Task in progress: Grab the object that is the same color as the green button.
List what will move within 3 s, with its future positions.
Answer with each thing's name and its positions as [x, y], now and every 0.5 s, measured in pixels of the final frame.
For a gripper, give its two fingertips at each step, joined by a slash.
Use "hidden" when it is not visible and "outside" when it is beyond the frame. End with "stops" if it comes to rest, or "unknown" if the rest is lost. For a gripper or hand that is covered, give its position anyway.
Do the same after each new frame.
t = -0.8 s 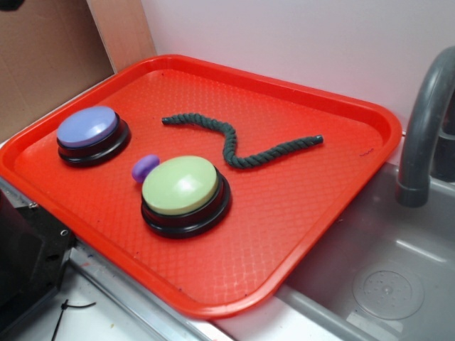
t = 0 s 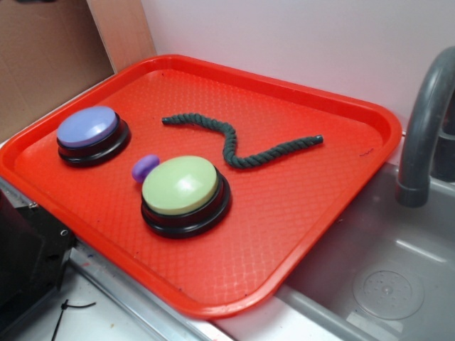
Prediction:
dark green rope: [231, 144] [231, 144] [231, 144] [231, 144] [232, 143] [216, 130] [200, 117]
robot's right gripper: [1, 9]/[49, 8] [87, 40]/[143, 13] [170, 94]/[223, 68] [207, 138]/[258, 117] [221, 141]/[255, 128] [229, 139]/[245, 133] [198, 95]/[213, 93]

